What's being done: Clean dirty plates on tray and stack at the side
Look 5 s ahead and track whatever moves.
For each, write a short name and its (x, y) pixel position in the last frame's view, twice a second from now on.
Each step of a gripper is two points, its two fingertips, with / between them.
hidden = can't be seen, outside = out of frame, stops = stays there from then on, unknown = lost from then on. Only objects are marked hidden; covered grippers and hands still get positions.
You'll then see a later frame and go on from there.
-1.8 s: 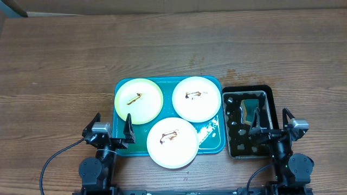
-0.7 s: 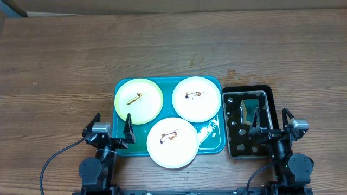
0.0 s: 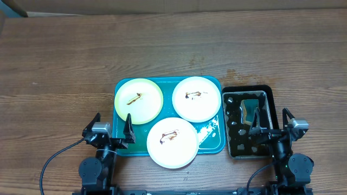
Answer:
yellow-green plate: (139, 101) (139, 101) (139, 101) (139, 101) (139, 101) (139, 101) (139, 101) (147, 106) (148, 108) (143, 111) (142, 112)
stained white plate: (173, 143) (173, 143) (173, 143) (173, 143) (173, 143) (173, 143) (173, 143) (177, 149) (180, 150) stops
robot's left gripper: (99, 114)/(128, 115) (100, 116)/(128, 116) (99, 124)/(128, 122) (100, 127)/(128, 120) (112, 129)/(134, 119) (123, 125)/(132, 120) (124, 124)/(131, 119) (126, 120)/(127, 119) (126, 119)/(126, 119) (119, 124)/(119, 124) (118, 124)/(118, 124)
robot's right gripper: (256, 109)/(284, 110) (255, 111)/(281, 112) (256, 114)/(282, 119) (254, 106)/(280, 115) (250, 106)/(276, 116) (250, 107)/(276, 116) (250, 107)/(276, 117) (250, 108)/(276, 117) (250, 108)/(276, 117) (249, 110)/(271, 118) (249, 109)/(264, 114)

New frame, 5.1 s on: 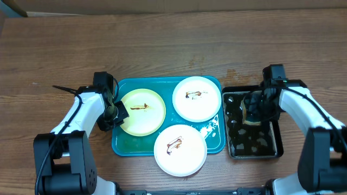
green and yellow sponge: (250, 112) (251, 112) (250, 111) (248, 104) (244, 104) (240, 105) (237, 104) (234, 103) stops
robot's right gripper: (249, 113)/(261, 116) (252, 116)/(254, 117) (251, 108)/(261, 112) (247, 99)/(263, 104) (246, 101)/(260, 106) (243, 115)/(257, 120) (239, 103)/(261, 112) (249, 111)/(272, 119) (233, 110)/(246, 114) (234, 114)/(242, 117) (232, 114)/(239, 117)

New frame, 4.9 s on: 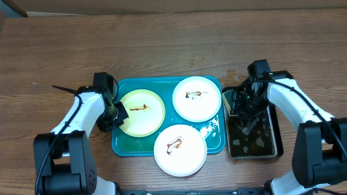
green and yellow sponge: (233, 103) (233, 103) (234, 104) (236, 105) (236, 106) (238, 114) (243, 117) (244, 118) (244, 119) (242, 115) (238, 110)
black water tray: (252, 122) (252, 122) (252, 122) (252, 122) (252, 122) (255, 128) (259, 131) (260, 132) (260, 132) (258, 128) (255, 123)
robot's right gripper: (232, 114)/(239, 117) (232, 113)/(238, 115) (241, 115)/(246, 116) (251, 107)/(255, 108) (238, 97)/(244, 101) (239, 111)/(244, 114) (250, 111)/(256, 113) (241, 112)/(253, 118) (244, 117)/(250, 121) (247, 118)/(247, 118) (238, 105)/(238, 105)

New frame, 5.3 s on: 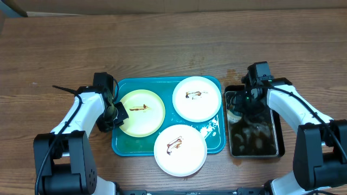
yellow-green plate: (141, 113) (141, 114) (147, 115) (150, 115) stops
stained white plate: (181, 151) (181, 151) (184, 151) (185, 152) (185, 152) (185, 152) stops
green and yellow sponge: (236, 112) (242, 103) (240, 102) (206, 105) (162, 109) (141, 108) (141, 104) (141, 102) (140, 108) (140, 109) (144, 110)
robot's left gripper: (117, 125)/(118, 125) (117, 125)/(117, 125) (123, 123)/(124, 123) (125, 121)/(125, 121) (125, 121)/(125, 121) (126, 121)/(126, 121) (126, 121)/(126, 121) (126, 121)/(126, 121) (125, 119)/(129, 118) (127, 121)/(128, 121) (127, 122)/(127, 122)
robot's right gripper: (238, 110)/(238, 110) (242, 98)/(242, 98) (247, 100)/(247, 100) (194, 96)/(194, 96) (149, 111)/(149, 111) (139, 110)/(139, 110) (143, 106)/(143, 106) (142, 104)/(142, 104) (141, 112)/(141, 112) (141, 112)/(141, 112) (146, 114)/(146, 114)

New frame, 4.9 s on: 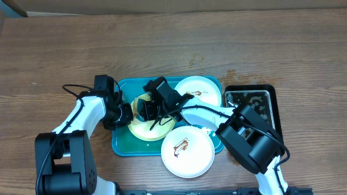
yellow-green plate: (151, 117) (151, 117) (152, 117) (151, 116) (140, 104) (137, 110) (140, 94) (138, 90) (122, 96) (84, 102) (76, 108)
green and yellow sponge: (141, 110) (161, 108) (170, 108) (178, 101) (229, 107) (241, 112) stops
robot's left gripper: (127, 122)/(128, 122) (127, 123)/(127, 123) (127, 123)/(127, 123) (127, 123)/(127, 123) (115, 110)/(115, 110) (115, 109)/(115, 109) (121, 98)/(121, 98) (120, 94)/(120, 94) (98, 103)/(98, 103) (59, 119)/(59, 119) (54, 126)/(60, 116)
robot's right gripper: (145, 114)/(145, 114) (167, 112)/(167, 112) (175, 114)/(175, 114) (182, 103)/(182, 103) (233, 107)/(233, 107) (245, 110)/(245, 110) stops

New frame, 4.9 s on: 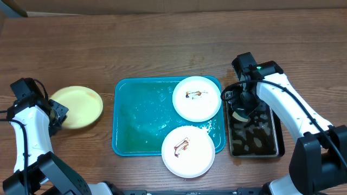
stained white plate: (188, 152) (188, 152) (188, 152) (188, 152) (188, 152) (177, 142) (161, 131) (144, 127) stops
green and yellow sponge: (241, 113) (241, 113) (240, 113) (240, 113) (240, 113) (239, 113) (236, 107) (241, 122) (239, 120) (237, 117) (237, 116)
robot's left gripper: (54, 124)/(57, 119) (78, 108)/(89, 98) (137, 127)/(152, 123) (153, 152)/(168, 149) (160, 163)/(161, 163) (151, 147)/(151, 147) (134, 127)/(136, 126) (128, 133)/(141, 130) (124, 138)/(137, 134) (116, 140)/(128, 133) (121, 152)/(132, 145)
robot's right gripper: (245, 111)/(245, 111) (245, 111)/(246, 111) (244, 111)/(244, 111) (244, 111)/(244, 111) (244, 111)/(244, 111) (243, 112)/(243, 112) (240, 106)/(240, 106) (244, 119)/(244, 119) (240, 119)/(240, 119) (240, 120)/(240, 120) (240, 113)/(240, 113)

